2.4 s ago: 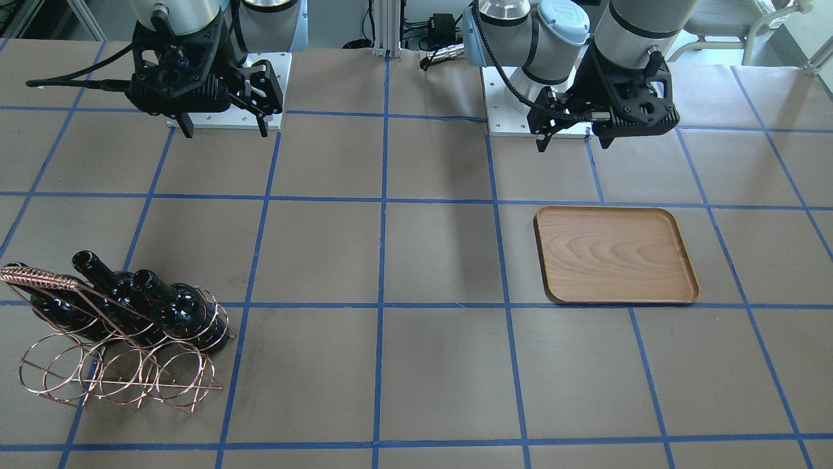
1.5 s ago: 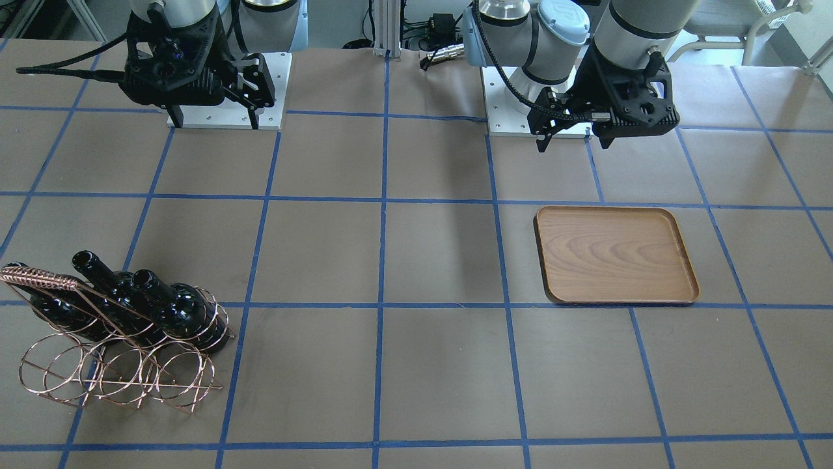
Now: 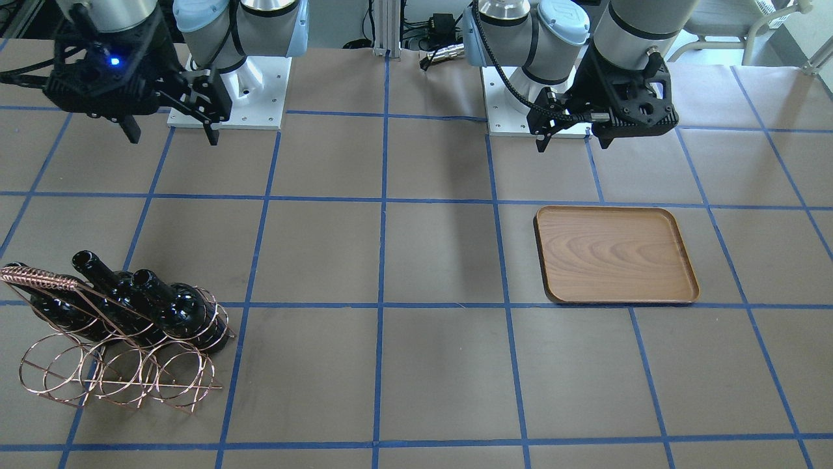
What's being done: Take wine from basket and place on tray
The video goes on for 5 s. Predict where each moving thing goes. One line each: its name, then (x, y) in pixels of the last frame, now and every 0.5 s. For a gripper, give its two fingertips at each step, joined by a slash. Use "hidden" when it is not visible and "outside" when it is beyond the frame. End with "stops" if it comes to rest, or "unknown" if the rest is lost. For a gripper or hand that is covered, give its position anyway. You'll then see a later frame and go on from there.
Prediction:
robot's right gripper: (211, 145)/(138, 143) (125, 194)/(54, 196) (126, 234)/(58, 238) (128, 240)/(61, 244) (126, 253)/(59, 258) (127, 260)/(60, 264) (128, 261)/(65, 265) (128, 265)/(66, 269) stops

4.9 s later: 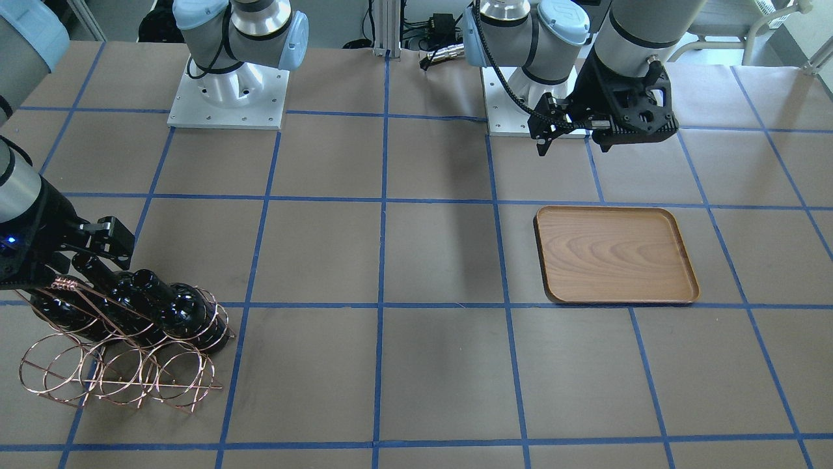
robot's right gripper: (126, 267)/(69, 271) (122, 272)/(76, 275) (114, 278)/(76, 281) (112, 279)/(77, 282) (109, 280)/(77, 283) stops

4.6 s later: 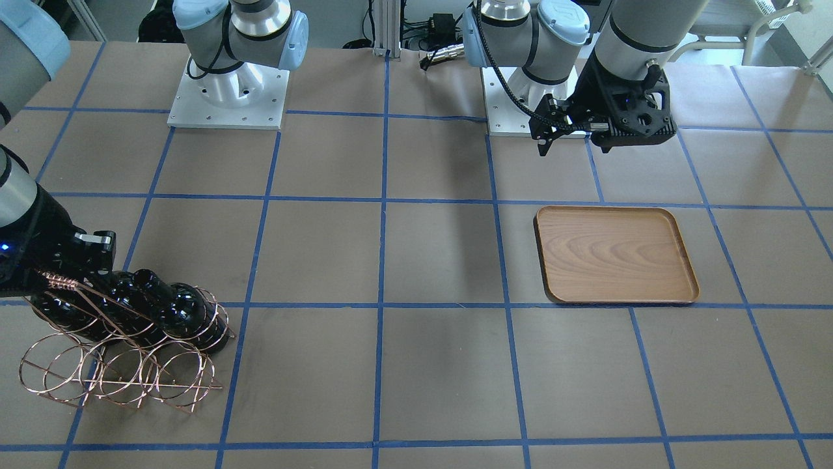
dark wine bottle: (125, 302) (125, 302) (125, 302) (125, 302) (125, 302) (125, 302) (120, 296) (116, 290) (111, 284) (99, 229) (177, 211)
robot's right gripper: (107, 282)/(84, 284) (107, 282)/(84, 284) (107, 283)/(84, 284) (107, 282)/(83, 284) (106, 282)/(83, 284) (107, 282)/(83, 284) (105, 282)/(82, 284) (97, 279)/(72, 280) (76, 258)/(50, 259) (59, 185)/(30, 186) (127, 146)/(99, 147)

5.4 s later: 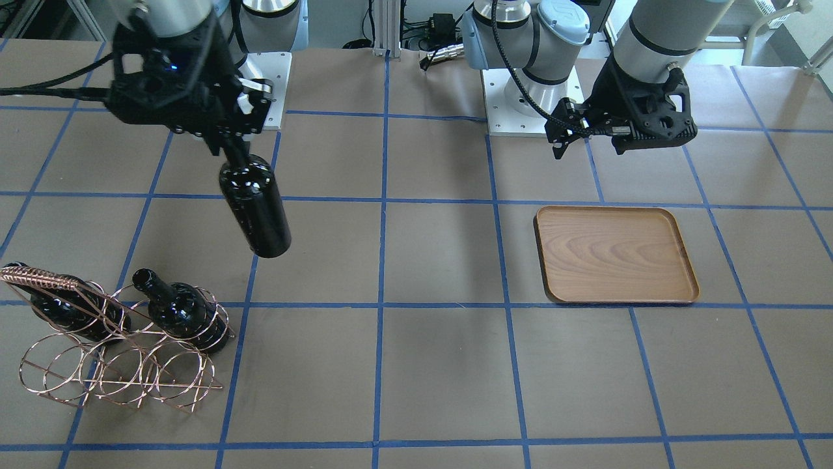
dark wine bottle: (255, 202) (353, 207) (423, 211) (439, 213) stops
robot's left gripper: (615, 150)/(559, 155) (639, 151)/(585, 160) (641, 152)/(587, 161) (638, 151)/(584, 161) (639, 153)/(585, 162) (638, 153)/(585, 163) (638, 153)/(585, 163) (639, 152)/(586, 162) (638, 152)/(585, 162) (618, 155)/(564, 164) (542, 148)/(484, 147)
robot's right gripper: (243, 154)/(217, 154) (379, 164)/(357, 162) (440, 175)/(421, 173) (455, 177)/(436, 175) (456, 178)/(438, 176) (456, 179)/(437, 177) (454, 179)/(436, 178) (457, 182)/(430, 179) (464, 189)/(406, 186) (375, 195)/(309, 197) (313, 203)/(243, 209)

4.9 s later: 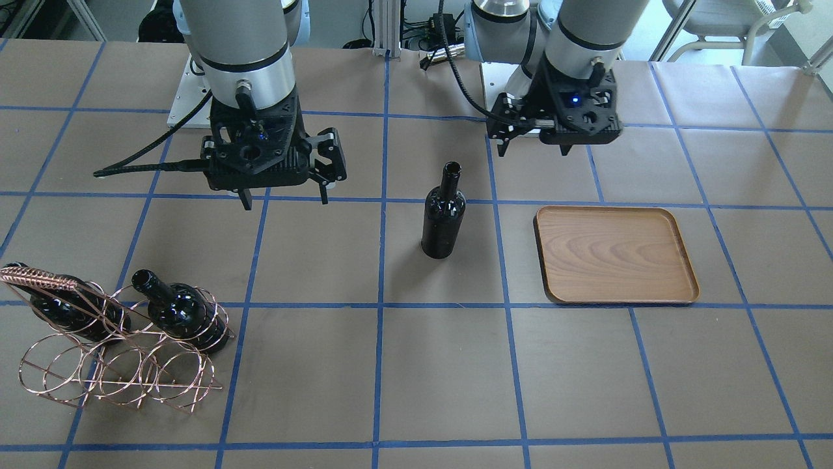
dark wine bottle: (442, 216) (442, 216) (442, 216) (442, 216) (442, 216) (443, 216) (444, 216) (446, 216) (496, 218) (560, 221) (623, 223)
robot's left gripper: (565, 152)/(507, 154) (510, 148)/(453, 143) (492, 166)/(440, 160) (484, 179)/(436, 173) (472, 184)/(427, 178) (468, 184)/(429, 177) (460, 183)/(437, 179) (459, 181)/(442, 178) (510, 179)/(491, 177) (631, 188)/(610, 187) (682, 185)/(664, 184)
robot's right gripper: (324, 202)/(255, 207) (292, 200)/(219, 205) (253, 198)/(176, 200) (242, 196)/(164, 198) (227, 194)/(150, 194) (230, 192)/(154, 194) (230, 191)/(154, 192) (231, 184)/(155, 186) (231, 184)/(155, 187) (232, 178)/(156, 180) (239, 172)/(165, 176)

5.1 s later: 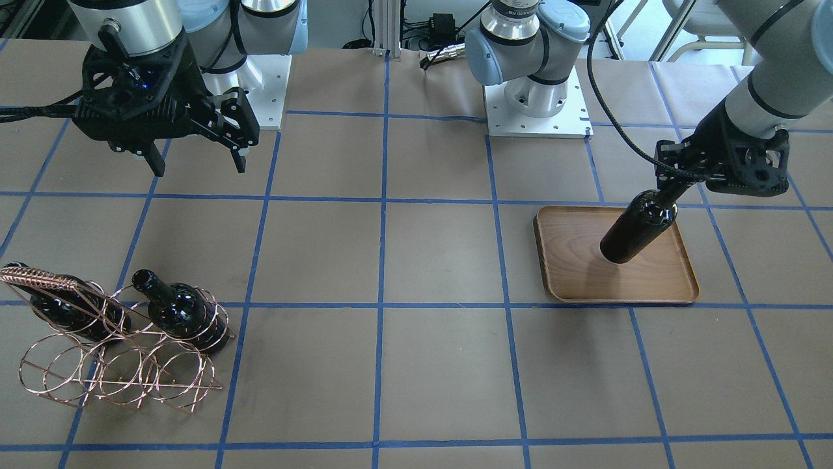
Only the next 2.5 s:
robot's left gripper: (680, 185)/(662, 184) (682, 190)/(665, 189) (682, 193)/(664, 191) (701, 189)/(659, 187) (719, 168)/(660, 171) (663, 157)/(599, 161)

